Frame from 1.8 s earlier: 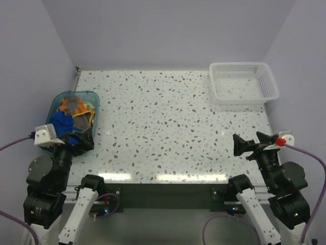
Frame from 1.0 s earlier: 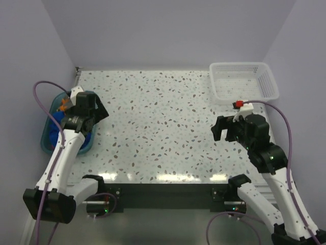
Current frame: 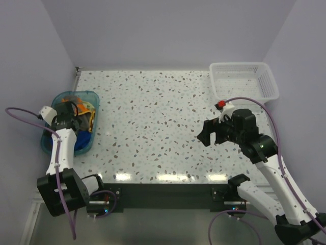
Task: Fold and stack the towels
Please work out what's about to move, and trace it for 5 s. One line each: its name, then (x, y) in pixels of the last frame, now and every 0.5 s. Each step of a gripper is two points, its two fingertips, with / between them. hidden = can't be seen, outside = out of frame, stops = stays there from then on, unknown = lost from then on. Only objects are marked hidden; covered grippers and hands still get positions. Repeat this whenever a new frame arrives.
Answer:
blue towel: (68, 130) (64, 124) (70, 113) (122, 90) (184, 135) (185, 142) (185, 142) (185, 142) (184, 142) (182, 143) (180, 146)
robot's left gripper: (62, 141)/(72, 126) (66, 137)/(67, 136) (48, 104)/(49, 103) (133, 71)/(135, 71) (167, 155)/(179, 164) (152, 125)/(162, 125) (161, 111)/(168, 112) (161, 112)/(167, 113) (151, 113)/(155, 114) (141, 110)/(148, 112) (139, 116)/(146, 118)
robot's right gripper: (198, 136)/(213, 130) (197, 136)/(212, 130) (198, 134)/(214, 128) (201, 123)/(218, 118) (205, 122)/(223, 119) (202, 125)/(211, 125) (199, 127)/(207, 127) (196, 127)/(204, 127) (197, 145)/(204, 144) (191, 155)/(198, 154) (182, 127)/(190, 125)

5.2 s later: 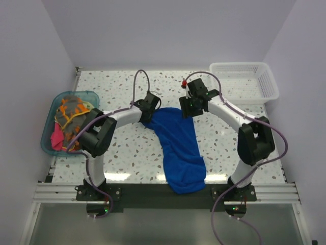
blue towel: (179, 146) (179, 146) (179, 145) (181, 156) (181, 157) (181, 157) (180, 153) (172, 131) (164, 86) (154, 67) (161, 66)
robot's left gripper: (139, 117)/(145, 119) (143, 120)/(143, 120) (142, 119)/(142, 119) (137, 139)/(137, 139) (137, 139)/(137, 139) (137, 139)/(137, 139) (135, 138)/(135, 138) (132, 99)/(132, 99) (123, 45)/(123, 45) (106, 26)/(106, 26) (113, 10)/(113, 10)
robot's right gripper: (183, 118)/(190, 116) (183, 116)/(187, 114) (182, 110)/(182, 110) (174, 149)/(180, 144) (164, 137)/(170, 133) (162, 139)/(164, 137) (164, 134)/(164, 134) (183, 84)/(183, 84) (196, 41)/(196, 41) (205, 26)/(205, 26) (211, 7)/(211, 7)

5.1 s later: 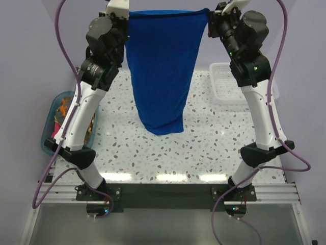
blue towel: (163, 65) (157, 58) (165, 79) (164, 92) (162, 104) (161, 116) (160, 116) (160, 116) (161, 116) (163, 112) (165, 110)
robot's left gripper: (116, 14)/(116, 14) (95, 28)/(95, 28) (104, 23)/(104, 23) (128, 36)/(128, 36) (131, 56)/(131, 56) (134, 94)/(134, 94) (121, 102)/(138, 104) (101, 125)/(119, 122) (98, 126)/(116, 123) (99, 127)/(117, 123) (100, 128)/(118, 125)
robot's right gripper: (209, 11)/(209, 11) (225, 30)/(225, 30) (231, 24)/(231, 24) (200, 31)/(200, 31) (192, 53)/(192, 53) (188, 91)/(188, 91) (179, 113)/(189, 109) (149, 142)/(152, 137) (148, 141)/(148, 140) (166, 121)/(168, 121) (163, 123)/(169, 120)

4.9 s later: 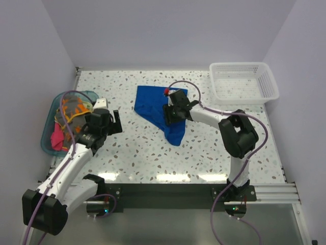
blue towel: (165, 110) (165, 111) (165, 111) (165, 111) (163, 114) (161, 117) (160, 119) (160, 121) stops
robot's left gripper: (100, 127)/(118, 124) (100, 128)/(118, 125) (100, 128)/(118, 125) (100, 128)/(118, 125) (100, 128)/(118, 125) (101, 128)/(119, 125) (131, 136)/(139, 137) (137, 143)/(143, 143) (132, 151)/(142, 150) (128, 125)/(140, 122) (132, 118)/(141, 116)
robot's right gripper: (165, 123)/(172, 121) (152, 116)/(158, 111) (149, 117)/(153, 113) (153, 116)/(153, 116) (144, 124)/(144, 124) (135, 148)/(143, 141) (176, 140)/(181, 139) (183, 146)/(187, 145) (189, 150)/(194, 149) (173, 114)/(181, 113) (161, 109)/(168, 108)

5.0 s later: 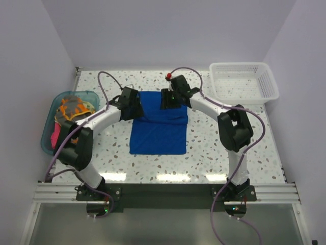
robot's left gripper: (133, 117)/(142, 115) (141, 107)/(150, 105) (137, 111)/(144, 111) (130, 122)/(136, 122) (130, 130)/(138, 128) (135, 126)/(141, 122) (134, 129)/(141, 125) (134, 130)/(138, 128) (136, 129)/(136, 129) (136, 124)/(136, 124) (136, 124)/(136, 124)
robot's right gripper: (161, 109)/(168, 108) (167, 116)/(175, 115) (173, 117)/(183, 116) (175, 119)/(185, 118) (176, 119)/(186, 119) (176, 120)/(187, 119) (177, 120)/(187, 119) (177, 120)/(187, 119) (177, 120)/(187, 119) (179, 114)/(186, 114) (179, 112)/(186, 113)

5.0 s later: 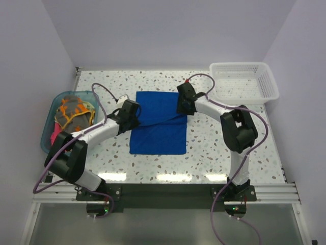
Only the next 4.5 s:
robot's left gripper: (136, 123)/(136, 123) (135, 122)/(135, 122) (135, 123)/(135, 123) (133, 123)/(133, 123) (136, 124)/(136, 124) (136, 127)/(136, 127) (133, 124)/(133, 124) (128, 91)/(128, 91) (129, 128)/(129, 128) (132, 123)/(132, 123)
robot's right gripper: (179, 112)/(186, 113) (180, 113)/(185, 114) (182, 116)/(183, 116) (184, 111)/(184, 111) (185, 117)/(187, 118) (184, 120)/(186, 120) (186, 119)/(186, 119) (182, 95)/(182, 95) (188, 128)/(188, 128) (187, 118)/(187, 118)

